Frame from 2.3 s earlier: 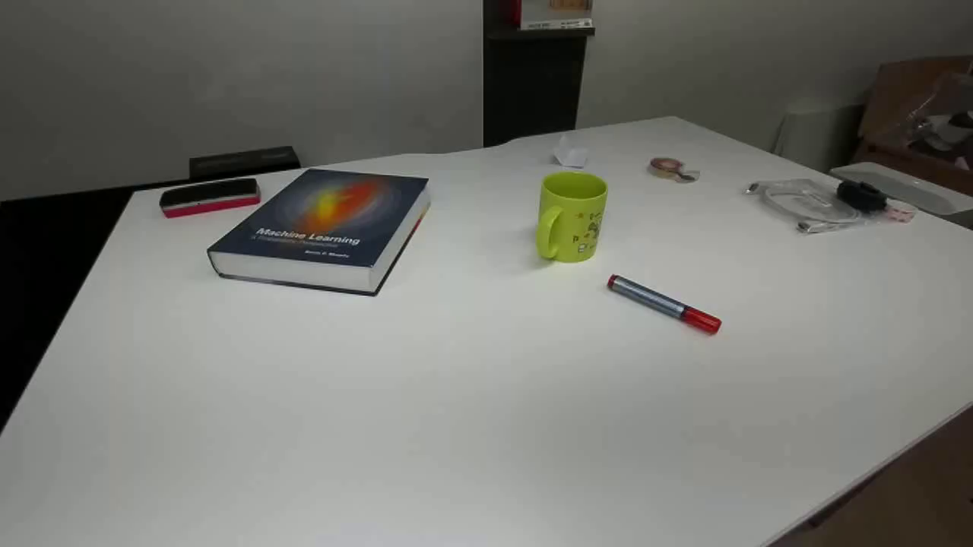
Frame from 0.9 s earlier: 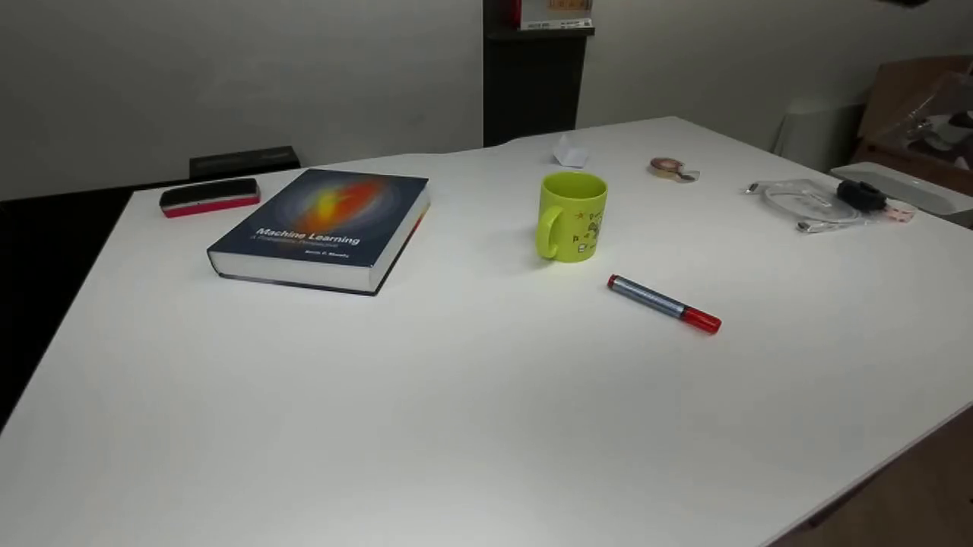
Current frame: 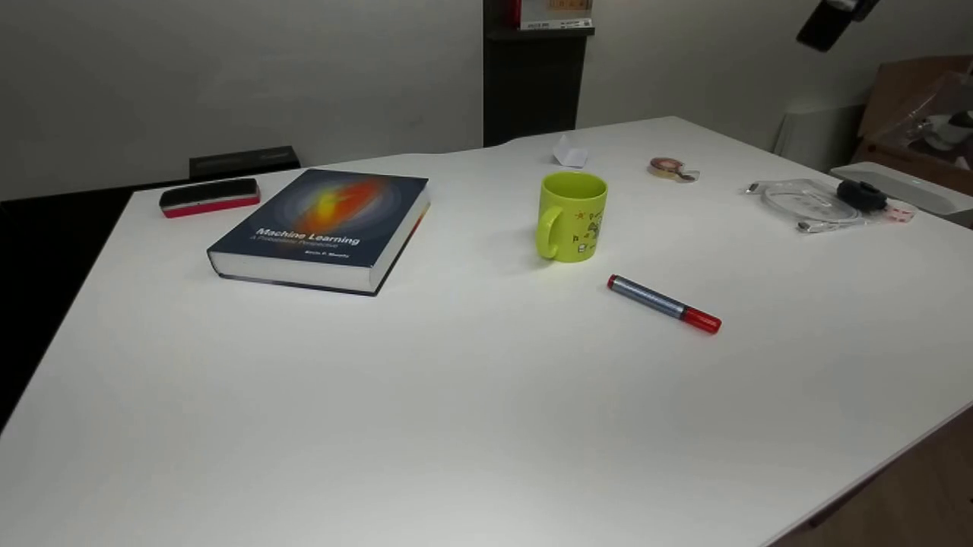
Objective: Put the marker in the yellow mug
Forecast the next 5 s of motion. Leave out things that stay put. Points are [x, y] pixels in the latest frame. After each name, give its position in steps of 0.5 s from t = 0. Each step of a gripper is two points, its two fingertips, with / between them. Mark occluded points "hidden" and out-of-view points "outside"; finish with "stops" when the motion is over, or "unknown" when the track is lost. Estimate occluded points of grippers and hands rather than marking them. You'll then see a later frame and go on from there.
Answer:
gripper: [853, 8]/[817, 37] [777, 81]/[759, 112] [748, 145]/[726, 179] [737, 162]/[718, 202] [693, 216]/[671, 259] [708, 181]/[677, 222] [676, 235]/[636, 274] [670, 262]/[635, 303] [682, 271]/[656, 312] [678, 291]/[665, 315] [660, 296]/[655, 306]

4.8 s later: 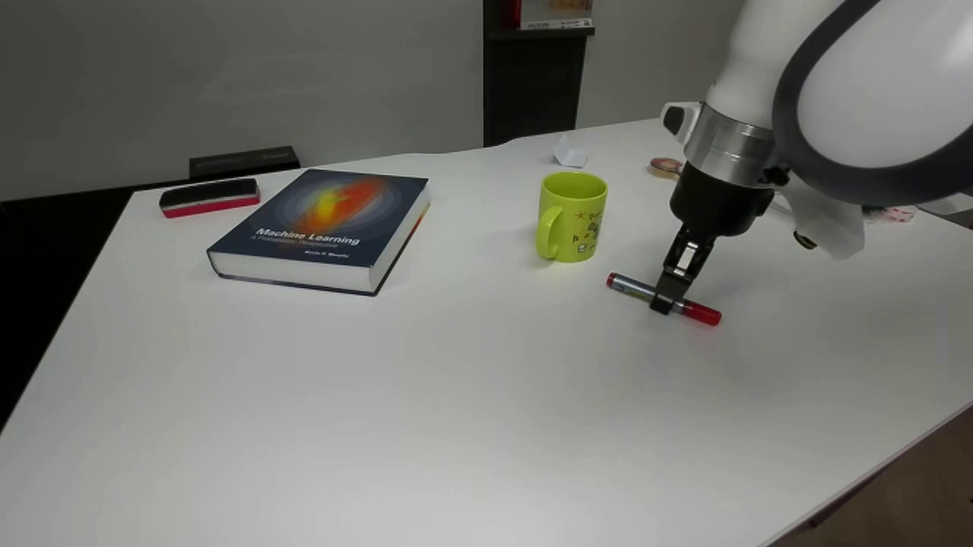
gray marker with red cap: [664, 299] [673, 230] [691, 136] [694, 106] [692, 98] [714, 139] [687, 156] [652, 153] [650, 162] [641, 154] [631, 158]
gripper: [665, 296]/[660, 307] [660, 272]/[656, 282] [685, 157]/[676, 162] [694, 80]/[683, 77] [690, 103]/[679, 101] [714, 151]/[701, 152] [689, 162]/[676, 164] [655, 160]/[642, 160] [651, 175]/[638, 172] [646, 162]/[633, 159] [629, 170]/[616, 167]

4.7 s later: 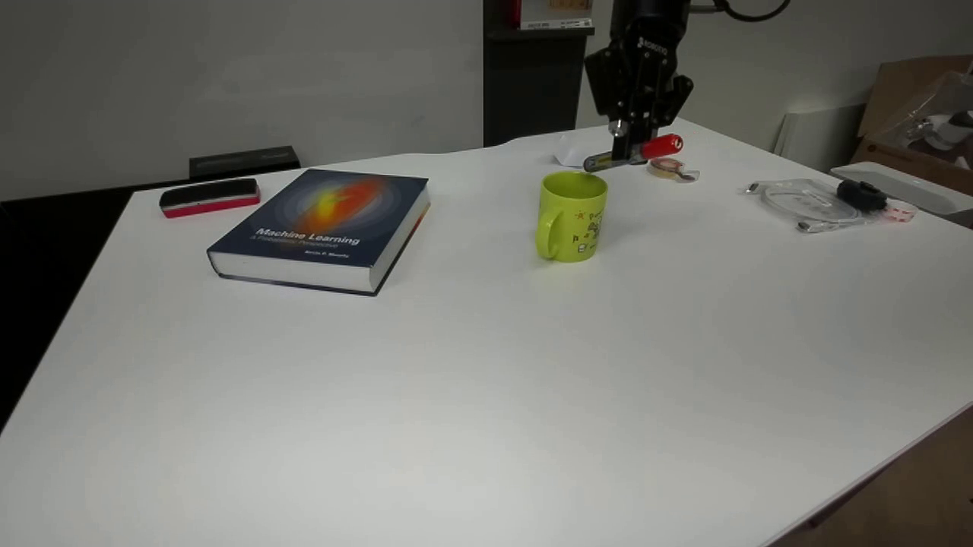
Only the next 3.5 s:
gray marker with red cap: [634, 153] [628, 163] [626, 172] [619, 173] [606, 173] [591, 175] [585, 178] [573, 210]
gripper: [637, 165]/[623, 163] [629, 172]/[616, 169] [629, 186]/[616, 183] [623, 183]/[610, 179] [609, 185]/[596, 182] [594, 186]/[582, 183] [591, 183]/[577, 179] [598, 174]/[558, 161]

